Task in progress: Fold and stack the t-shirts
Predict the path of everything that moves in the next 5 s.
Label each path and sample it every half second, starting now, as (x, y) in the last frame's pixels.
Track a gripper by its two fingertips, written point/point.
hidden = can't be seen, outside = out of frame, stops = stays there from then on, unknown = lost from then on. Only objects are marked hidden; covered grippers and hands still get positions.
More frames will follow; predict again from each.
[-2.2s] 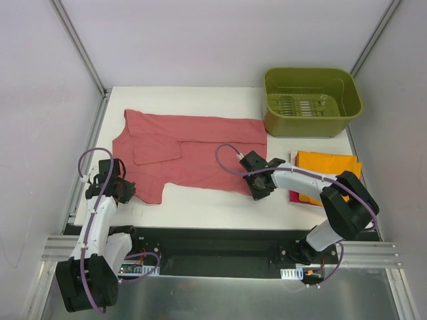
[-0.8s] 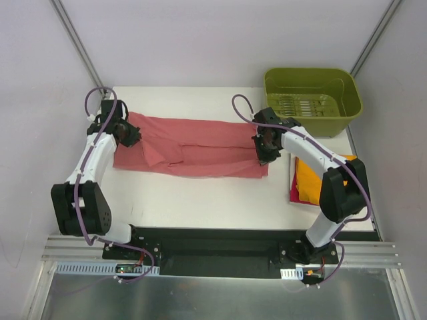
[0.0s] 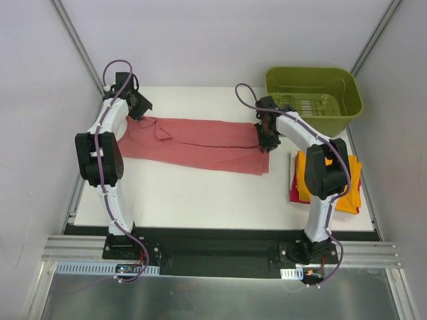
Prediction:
robot's left gripper: (144, 116)/(151, 109) (148, 135)/(163, 120) (163, 136)/(178, 121) (172, 115)/(186, 101) (157, 141)/(169, 131) (158, 141)/(162, 137) (162, 133)/(163, 133) (176, 125)/(179, 122) (166, 125)/(184, 114) (146, 128)/(163, 116) (144, 114)/(160, 103)
robot's right gripper: (264, 152)/(268, 151) (256, 159)/(278, 157) (250, 162)/(271, 158) (252, 159)/(274, 155) (248, 166)/(270, 160) (250, 167)/(272, 162) (255, 169)/(277, 164) stops

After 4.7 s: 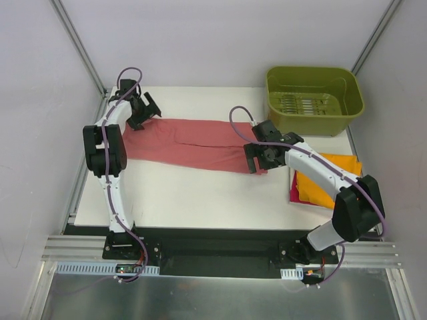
salmon pink t-shirt: (194, 145) (194, 145) (194, 145) (196, 146) (202, 151) (204, 150) (206, 149) (207, 149) (207, 149) (207, 150) (209, 152)
robot's left gripper: (144, 127)/(160, 115) (140, 103)/(155, 91) (147, 144)/(161, 128) (154, 141)/(166, 125) (171, 116)/(180, 101) (195, 108)/(205, 94) (179, 102)/(194, 90) (163, 196)/(179, 183) stops
robot's right gripper: (254, 170)/(276, 165) (254, 168)/(276, 162) (228, 142)/(248, 136) (223, 146)/(242, 142) (201, 192)/(218, 186) (200, 184)/(217, 173) (211, 182)/(230, 173) (198, 197)/(210, 193) (194, 198)/(204, 195) (201, 198)/(201, 198) (197, 197)/(197, 197)

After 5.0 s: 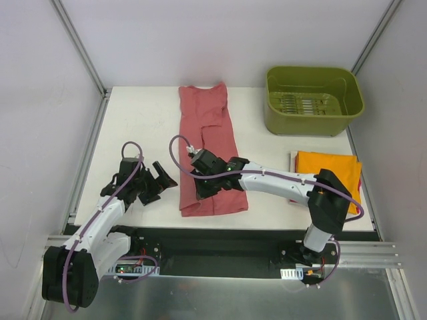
salmon pink t-shirt: (209, 153) (213, 157) (213, 157) (213, 157) (213, 158) (212, 162) (212, 167) (213, 150) (213, 145) stops
robot's left gripper: (160, 196)/(176, 183) (161, 197)/(177, 184) (172, 205)/(189, 195) (185, 216)/(198, 210) (195, 216)/(198, 214) (194, 223)/(195, 223) (189, 219)/(190, 219) (189, 175)/(189, 175) (192, 149)/(193, 149) (192, 146)/(193, 146) (181, 150)/(199, 141)
robot's right gripper: (198, 197)/(198, 197) (220, 209)/(220, 209) (216, 206)/(237, 201) (253, 204)/(271, 204) (253, 210)/(261, 210) (244, 226)/(244, 226) (240, 223)/(240, 223) (246, 181)/(246, 181) (245, 153)/(245, 153) (245, 145)/(245, 145) (236, 149)/(249, 147)

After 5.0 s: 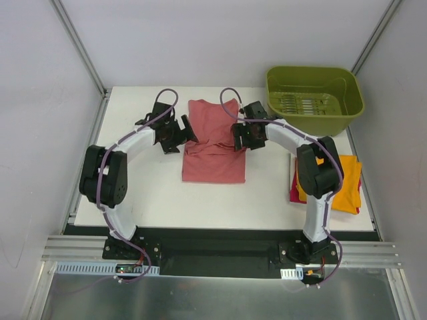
salmon pink t-shirt: (213, 143) (213, 143) (213, 141) (213, 140) (213, 140) (212, 138) (210, 136) (210, 136) (210, 136) (210, 140) (207, 160)
robot's left gripper: (180, 150)/(198, 140) (168, 169)/(186, 160) (165, 179)/(183, 169) (164, 179)/(183, 169) (164, 181)/(182, 171) (160, 183)/(179, 173) (160, 186)/(179, 175) (172, 174)/(186, 165) (180, 172)/(186, 168) (183, 170)/(183, 170) (170, 178)/(171, 178)
robot's right gripper: (236, 150)/(251, 148) (222, 160)/(241, 154) (212, 153)/(231, 150) (206, 123)/(225, 121) (203, 152)/(221, 146) (187, 138)/(205, 134) (202, 145)/(219, 136) (234, 176)/(252, 166) (237, 174)/(247, 172) (236, 176)/(236, 176) (234, 190)/(234, 190)

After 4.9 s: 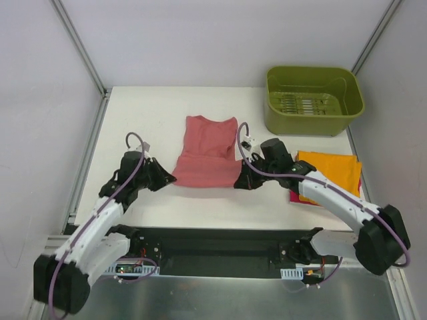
salmon pink t-shirt: (209, 154) (203, 174) (199, 171) (203, 160) (208, 151) (209, 147) (210, 163) (210, 194) (210, 198) (210, 192) (211, 190)
robot's left gripper: (174, 178)/(175, 178) (164, 173)/(164, 173) (161, 160)/(161, 159) (174, 135)/(175, 135) (185, 120)/(201, 109) (185, 131)/(202, 120) (192, 150)/(208, 140) (192, 204)/(210, 198) (178, 187)/(198, 179) (179, 182)/(198, 172) (178, 168)/(196, 159)
robot's right gripper: (235, 186)/(235, 186) (232, 179)/(232, 179) (231, 162)/(231, 162) (240, 152)/(240, 152) (244, 138)/(250, 140) (224, 146)/(242, 145) (218, 155)/(236, 156) (228, 183)/(246, 180) (222, 188)/(237, 182) (215, 191)/(232, 187) (231, 169)/(252, 164)

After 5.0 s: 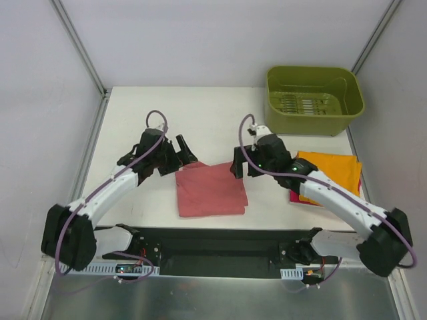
salmon pink t-shirt: (211, 190) (211, 190) (211, 190) (212, 190) (246, 185) (278, 173) (298, 162) (309, 160) (317, 163) (319, 170) (321, 172)
robot's left gripper: (178, 167)/(196, 159) (158, 171)/(179, 161) (157, 174)/(177, 164) (155, 175)/(176, 165) (154, 175)/(175, 166) (154, 176)/(175, 166) (153, 177)/(174, 167) stops
robot's right gripper: (231, 169)/(252, 164) (233, 184)/(254, 182) (228, 190)/(244, 189) (228, 189)/(228, 189) (265, 177)/(265, 177) (294, 165)/(294, 165) (310, 152)/(310, 152) (325, 149)/(326, 149) (339, 154)/(340, 154) (347, 168)/(349, 168) (342, 167)/(370, 171)

